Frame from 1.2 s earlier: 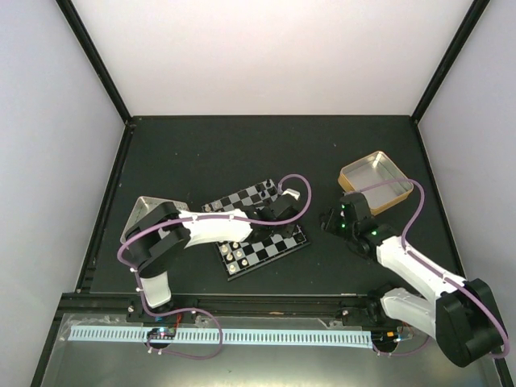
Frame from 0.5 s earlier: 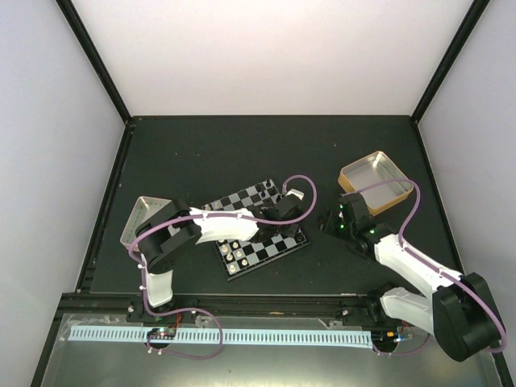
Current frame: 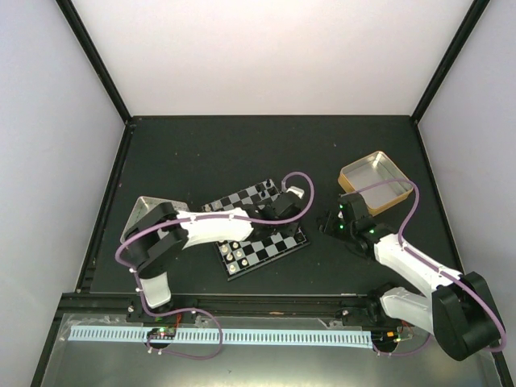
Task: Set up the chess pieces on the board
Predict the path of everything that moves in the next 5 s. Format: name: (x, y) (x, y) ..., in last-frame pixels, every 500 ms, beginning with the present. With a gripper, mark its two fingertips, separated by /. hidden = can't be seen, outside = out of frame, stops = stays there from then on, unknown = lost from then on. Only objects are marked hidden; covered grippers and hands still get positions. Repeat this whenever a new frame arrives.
left gripper: (293, 221)/(289, 214) (273, 217)/(265, 210) (267, 213)/(263, 207) (270, 210)/(267, 205) (276, 214)/(273, 209) (284, 219)/(281, 214) (296, 227)/(292, 222) (297, 229)/(294, 224) (294, 223)/(290, 216) (274, 202)/(268, 196) (270, 196)/(265, 191)

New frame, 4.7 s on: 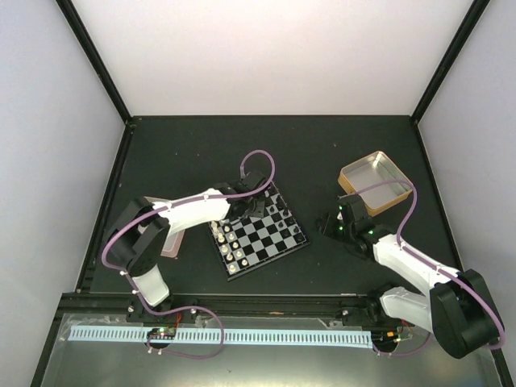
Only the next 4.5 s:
left gripper: (268, 196)/(263, 190) (271, 196)/(267, 191) (278, 202)/(274, 197) (294, 227)/(291, 221) (303, 237)/(300, 230) (306, 237)/(303, 231) (302, 234)/(297, 226) (275, 222)/(260, 209) (204, 204)/(176, 200) (158, 201)/(125, 201)
right gripper: (318, 229)/(319, 219) (318, 229)/(319, 219) (319, 229)/(319, 219) (319, 230)/(320, 219) (321, 231)/(322, 220) (324, 231)/(324, 220) (324, 229)/(326, 218) (321, 215)/(330, 205) (338, 185)/(362, 186) (365, 177)/(398, 182)

